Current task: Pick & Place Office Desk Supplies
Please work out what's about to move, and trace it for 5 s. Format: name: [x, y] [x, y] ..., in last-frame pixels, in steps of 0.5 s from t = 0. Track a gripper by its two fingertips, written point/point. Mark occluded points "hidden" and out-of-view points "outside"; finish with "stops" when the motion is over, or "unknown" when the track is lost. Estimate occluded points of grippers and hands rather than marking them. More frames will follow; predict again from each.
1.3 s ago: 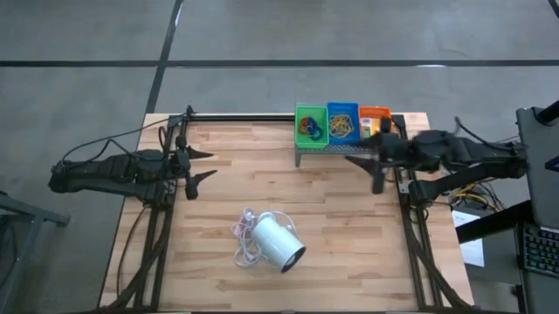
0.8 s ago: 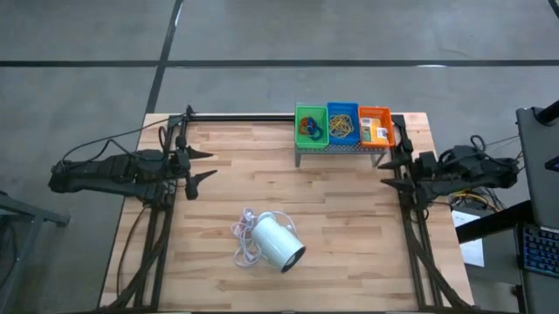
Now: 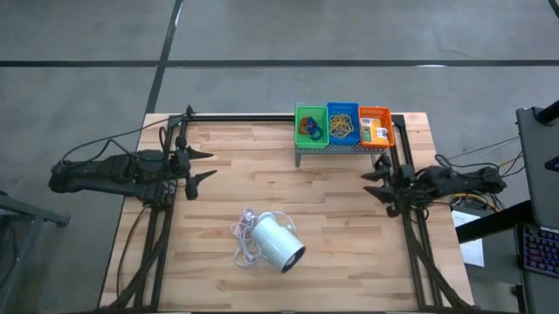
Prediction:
robot's left gripper: [214, 155]/[217, 170] [214, 155]/[217, 170] [214, 162]/[216, 178] [199, 159]/[201, 176] [187, 157]/[188, 174] [187, 161]/[187, 178] [195, 162]/[194, 179] [219, 174]/[219, 189] [223, 177]/[223, 191] stops
robot's right gripper: [365, 186]/[362, 176] [357, 179]/[356, 171] [357, 171]/[359, 164] [357, 171]/[358, 164] stops

